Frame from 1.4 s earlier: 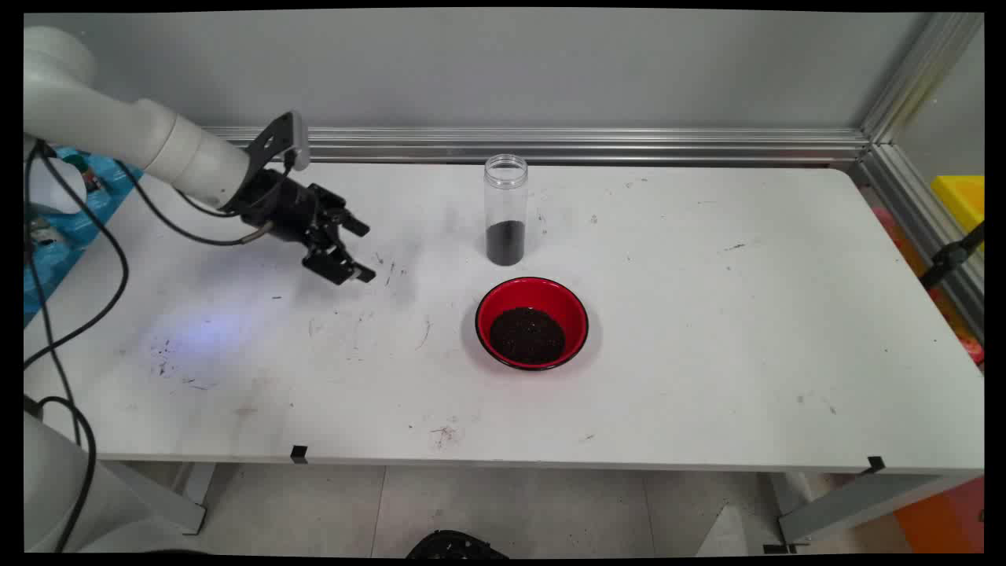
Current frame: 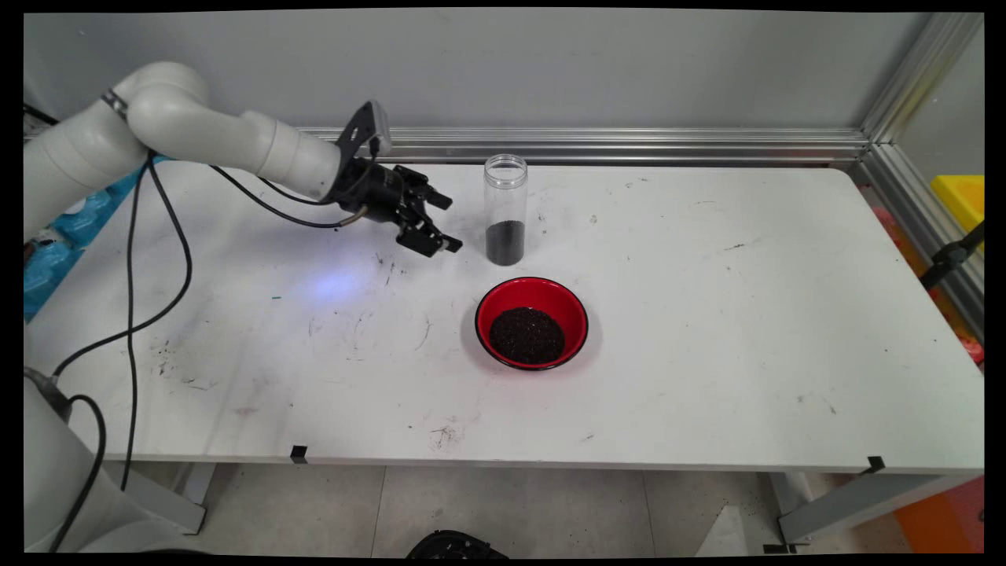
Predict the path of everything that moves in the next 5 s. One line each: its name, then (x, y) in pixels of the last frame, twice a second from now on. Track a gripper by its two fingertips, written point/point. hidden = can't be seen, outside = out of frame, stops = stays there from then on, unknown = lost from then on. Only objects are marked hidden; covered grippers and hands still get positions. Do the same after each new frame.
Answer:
clear plastic jar: (505, 211) (505, 211) (505, 211) (505, 211) (505, 211) (507, 212) (506, 198) (500, 172) (494, 141) stops
black robot gripper: (459, 247)/(450, 204) (476, 251)/(466, 210) (493, 256)/(482, 216) (504, 260)/(494, 221) (511, 263)/(501, 225) (517, 263)/(509, 230) (516, 250)/(508, 220) (509, 226)/(501, 193) (500, 198)/(492, 162) (494, 193)/(491, 148) (489, 189)/(490, 134)

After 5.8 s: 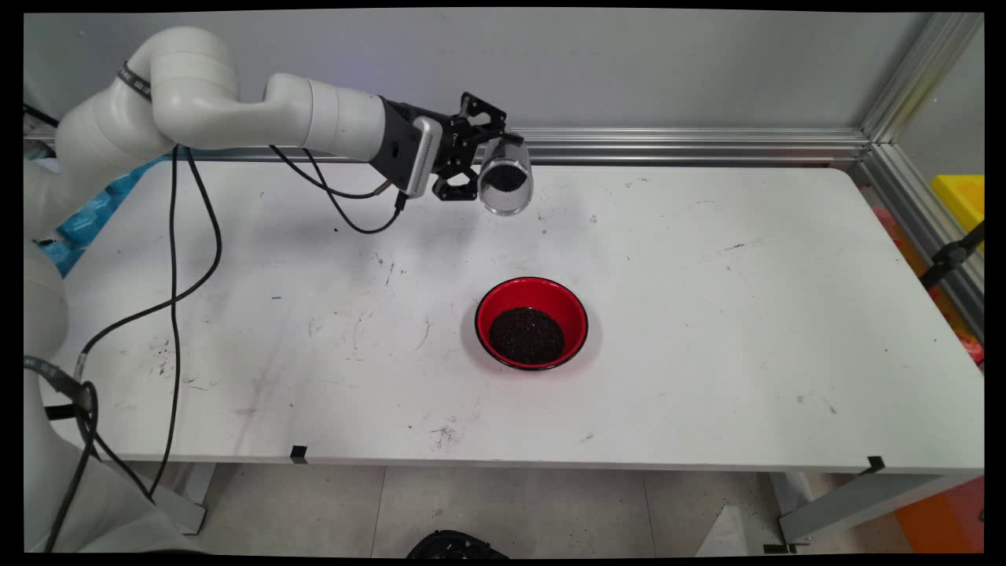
clear plastic jar: (506, 174) (515, 171) (524, 171) (530, 175) (536, 184) (540, 193) (545, 200) (551, 206) (558, 212) stops
black robot gripper: (503, 173)/(520, 140) (515, 155)/(537, 126) (529, 143)/(551, 118) (541, 141)/(562, 119) (553, 146)/(571, 127) (559, 155)/(577, 137) (569, 161)/(584, 144) (578, 168)/(593, 152) (586, 174)/(600, 159) stops

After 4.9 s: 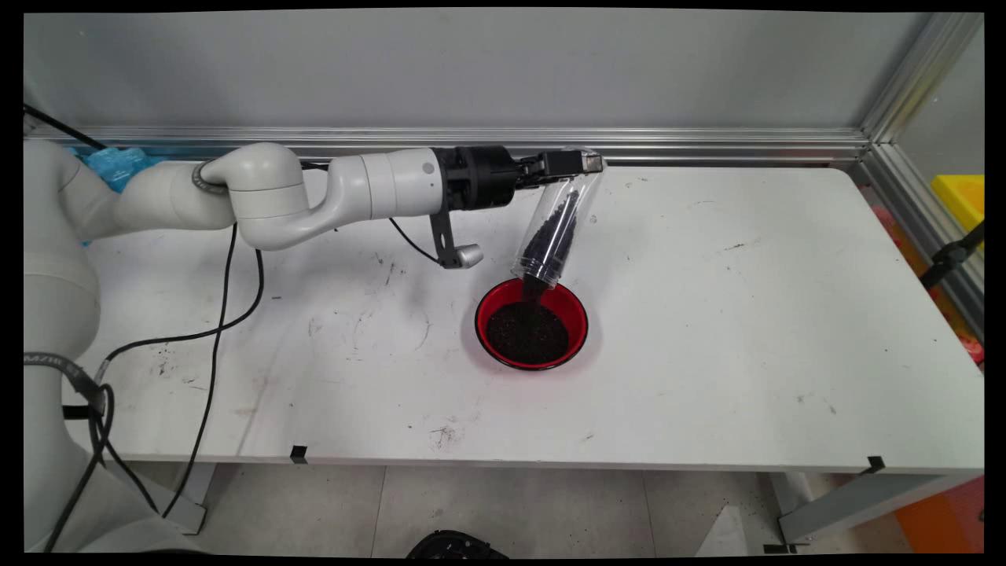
clear plastic jar: (560, 217) (563, 214) (566, 211) (570, 208) (574, 205) (578, 203) (579, 202) (580, 201) (580, 201) (577, 204) (574, 206)
black robot gripper: (588, 179)/(602, 164) (591, 176)/(605, 161) (596, 175)/(610, 159) (602, 173)/(616, 157) (608, 170)/(622, 154) (614, 167)/(628, 151) (615, 165)/(630, 149) (616, 163)/(630, 148) (616, 163)/(630, 148) (614, 168)/(628, 152) (610, 171)/(624, 156)

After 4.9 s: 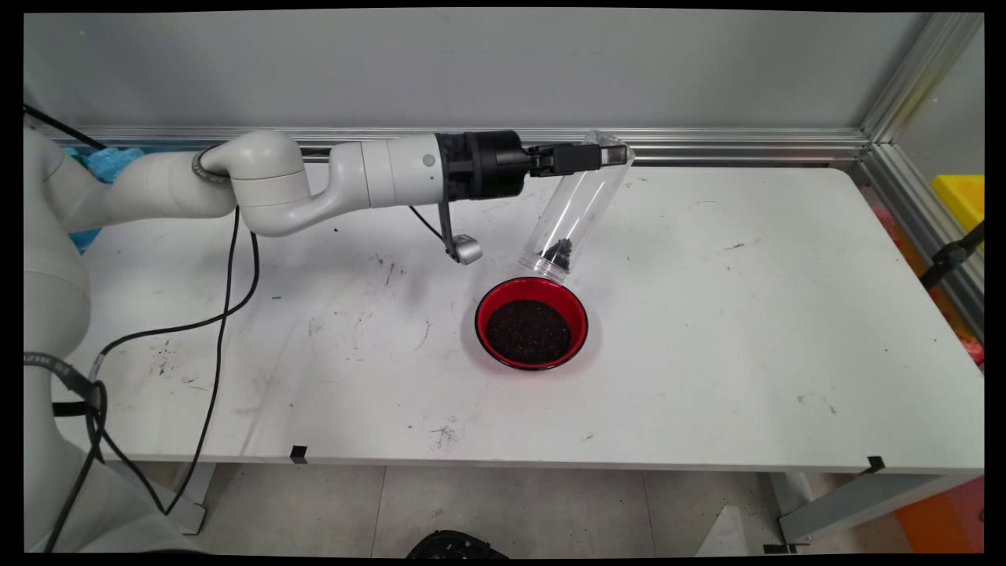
clear plastic jar: (575, 206) (570, 207) (559, 199) (555, 185) (555, 178) (554, 167) (549, 144) (544, 124) (522, 126) (498, 143) (479, 164)
black robot gripper: (611, 171)/(626, 156) (606, 171)/(620, 155) (591, 161)/(607, 143) (578, 145)/(600, 119) (571, 146)/(595, 113) (562, 151)/(588, 113) (548, 162)/(573, 110) (540, 165)/(552, 113) (519, 182)/(519, 136) (499, 204)/(494, 164) (486, 223)/(477, 187)

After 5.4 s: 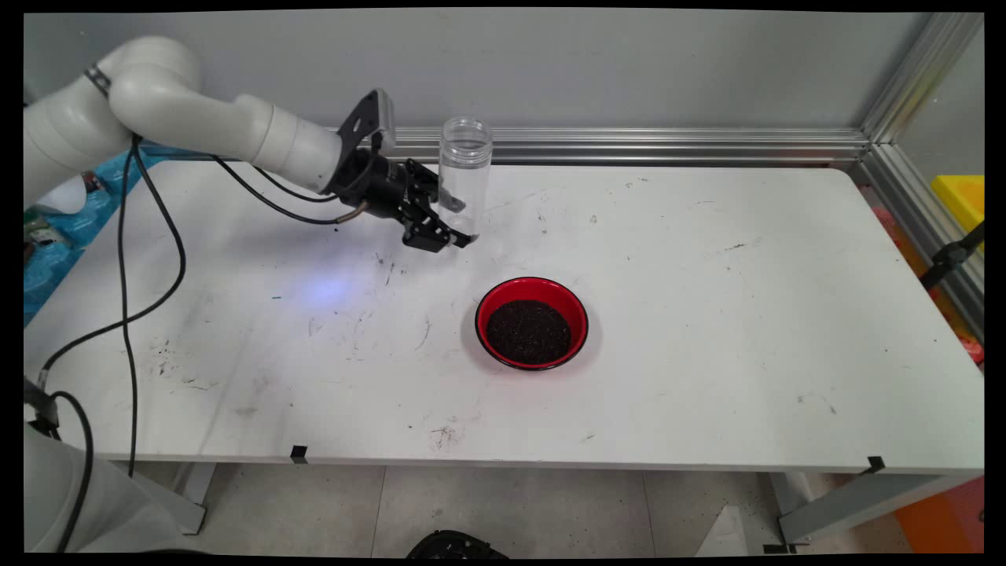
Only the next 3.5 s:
clear plastic jar: (464, 181) (477, 181) (491, 184) (504, 189) (513, 197) (517, 204) (517, 208) (517, 212)
black robot gripper: (475, 239)/(464, 206) (494, 237)/(481, 206) (509, 236)/(497, 207) (523, 238)/(509, 211) (531, 245)/(517, 218) (537, 251)/(523, 224) (538, 256)/(523, 229) (534, 263)/(521, 230)

